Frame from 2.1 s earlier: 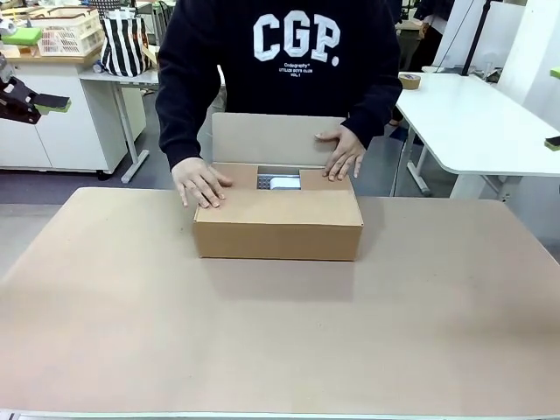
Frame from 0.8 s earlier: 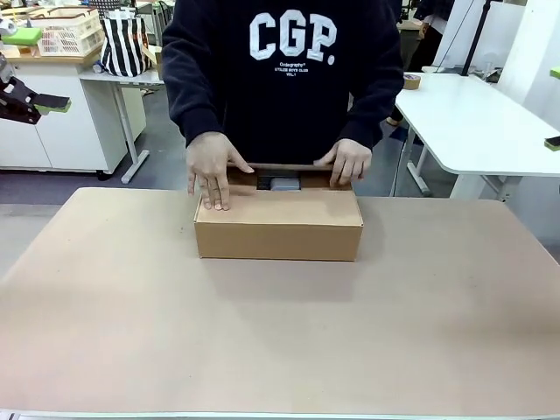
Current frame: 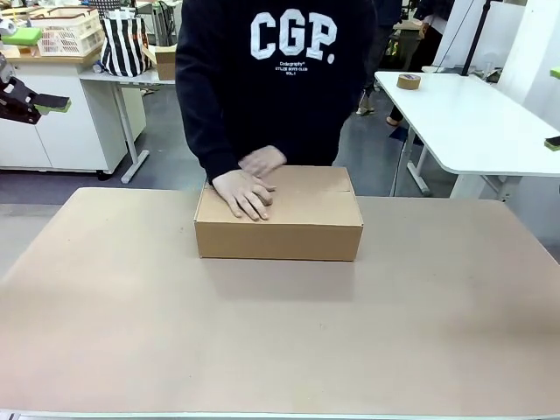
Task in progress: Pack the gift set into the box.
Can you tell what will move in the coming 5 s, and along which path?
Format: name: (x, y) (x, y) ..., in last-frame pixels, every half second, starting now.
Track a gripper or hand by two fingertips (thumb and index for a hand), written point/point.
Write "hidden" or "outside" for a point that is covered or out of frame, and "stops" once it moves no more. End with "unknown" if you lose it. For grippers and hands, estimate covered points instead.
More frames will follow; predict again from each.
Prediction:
brown cardboard box: (278, 212) (278, 212) (284, 242) (281, 237) (283, 240) stops
hand on the left: (275, 188)/(270, 203) (283, 195)/(267, 214) (247, 198)/(209, 220) (254, 184)/(222, 199) stops
hand on the right: (244, 163)/(240, 171) (245, 163)/(202, 183) (265, 166)/(263, 171) (296, 179)/(324, 196) (304, 185)/(338, 203) (311, 186)/(339, 203) stops
robot's left gripper: (34, 39)/(66, 102) (34, 39)/(66, 102) (34, 39)/(66, 102) (34, 39)/(66, 102) (34, 39)/(66, 102) (34, 39)/(66, 102) (34, 39)/(66, 102) (34, 39)/(66, 102) (34, 33)/(67, 75) (126, 95)/(136, 76) (131, 98)/(140, 78)
robot's right gripper: (551, 143)/(557, 74) (551, 143)/(557, 74) (551, 143)/(557, 74) (551, 143)/(557, 74) (551, 143)/(557, 74) (551, 143)/(557, 74) (551, 143)/(557, 74) (551, 143)/(557, 74) (535, 111)/(542, 54) (436, 88)/(458, 67) (429, 104)/(443, 100)

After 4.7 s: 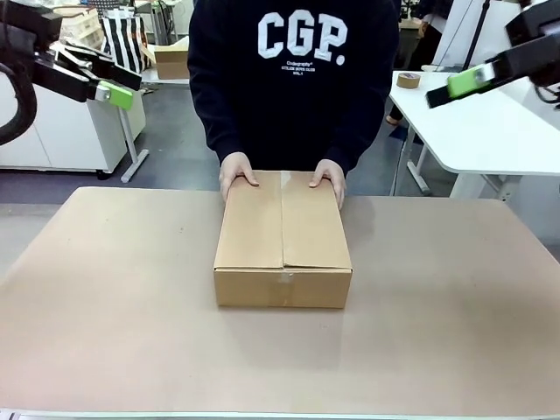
hand on the left: (257, 185)/(225, 200) (258, 185)/(225, 200) (257, 184)/(224, 200) (257, 185)/(225, 201) (258, 186)/(225, 201) (257, 186)/(225, 201) (257, 186)/(225, 201) (257, 186)/(225, 201) (257, 186)/(225, 201) (256, 186)/(224, 200) (282, 185)/(263, 198)
robot's left gripper: (133, 103)/(142, 83) (160, 115)/(166, 89) (225, 191)/(231, 161) (234, 201)/(239, 173) (254, 214)/(259, 182) (253, 236)/(261, 207) stops
robot's right gripper: (426, 106)/(444, 91) (401, 107)/(407, 126) (321, 166)/(319, 193) (313, 188)/(314, 210) (298, 198)/(298, 220) (300, 207)/(302, 228) (309, 212)/(313, 234) stops

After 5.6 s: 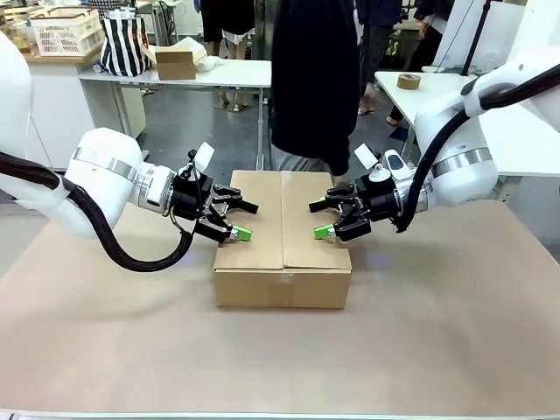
roll of brown packing tape: (409, 81) (409, 81) (422, 74) (375, 79) (313, 89) (302, 95) (305, 99) (300, 108) (290, 124) (283, 142) (284, 156)
hand on the left: (335, 185)/(341, 194) (348, 173)/(357, 175) (347, 168)/(345, 175) (328, 129)/(327, 132) (304, 80)/(308, 77) (299, 72)/(304, 75) (298, 75)/(303, 86) (291, 79)/(293, 86) (287, 108)/(289, 116) (289, 171)/(291, 181) (288, 229)/(287, 240)
hand on the right: outside (398, 84)/(408, 78) (409, 77)/(419, 70) (369, 78)/(376, 76) (317, 81)/(320, 86) (309, 84)/(311, 90) (311, 87)/(313, 94) (305, 90)/(309, 100) (289, 101)/(300, 117) (280, 125)/(296, 145) (283, 143)/(297, 160)

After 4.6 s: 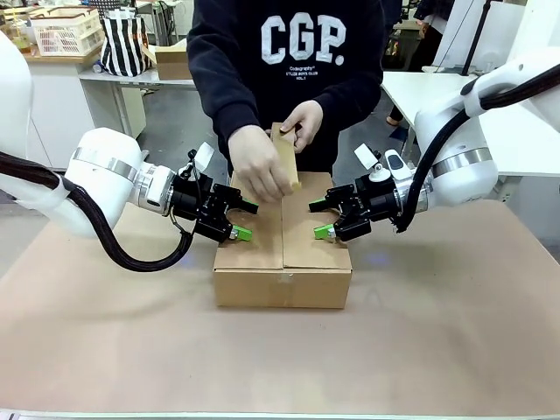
roll of brown packing tape: (283, 145) (284, 158) (286, 165) (286, 169) (286, 171) (286, 171) (286, 170) (287, 167) (284, 160) (284, 151) (283, 150)
hand on the left: (290, 181)/(291, 192) (287, 241)/(286, 252) (288, 276)/(285, 286) (288, 290)/(285, 300) (287, 299)/(280, 312) (286, 300)/(269, 318) (293, 280)/(275, 306) (306, 248)/(290, 280) (310, 219)/(295, 252) (309, 211)/(293, 243) (306, 212)/(293, 240)
hand on the right: (282, 129)/(297, 149) (283, 146)/(297, 163) (285, 156)/(300, 167) (285, 161)/(301, 173) (284, 164)/(301, 176) (284, 164)/(301, 176) (284, 160)/(300, 172) (284, 155)/(300, 167) (278, 143)/(295, 157) (276, 131)/(294, 148) (274, 130)/(294, 146)

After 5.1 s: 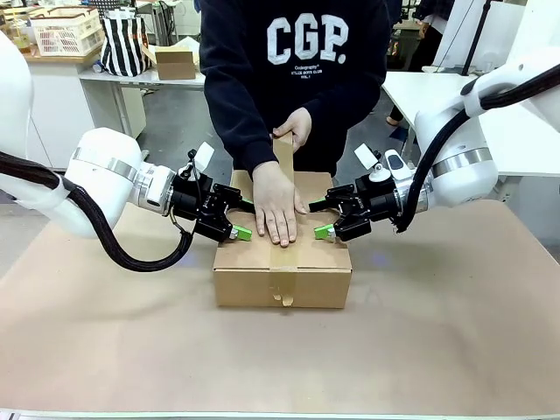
roll of brown packing tape: (282, 152) (282, 160) (282, 167) (282, 169) (284, 167) (305, 170) (312, 171) (311, 171) (296, 169) (298, 169) hidden
hand on the left: (305, 213)/(293, 241) (302, 203)/(292, 226) (298, 193)/(292, 210) (293, 173)/(293, 188) (288, 172)/(295, 184) (286, 173)/(295, 185) (288, 164)/(297, 171) (294, 157)/(300, 162) outside outside outside
hand on the right: (274, 133)/(293, 148) (277, 144)/(292, 157) (280, 155)/(292, 165) (279, 160)/(291, 168) (276, 155)/(293, 167) (296, 159)/(315, 170) (302, 162)/(322, 171) (302, 161)/(319, 170) (287, 158)/(304, 168) (290, 158)/(308, 168) outside

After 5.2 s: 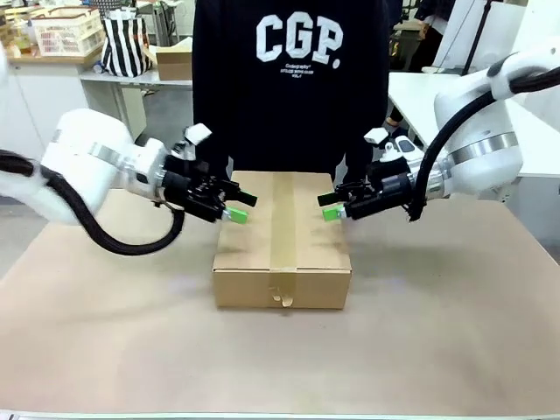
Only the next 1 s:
robot's left gripper: (247, 220)/(258, 202) (174, 196)/(195, 209) (55, 171)/(95, 197)
robot's right gripper: (317, 204)/(323, 215) (374, 200)/(385, 181) (458, 201)/(474, 168)

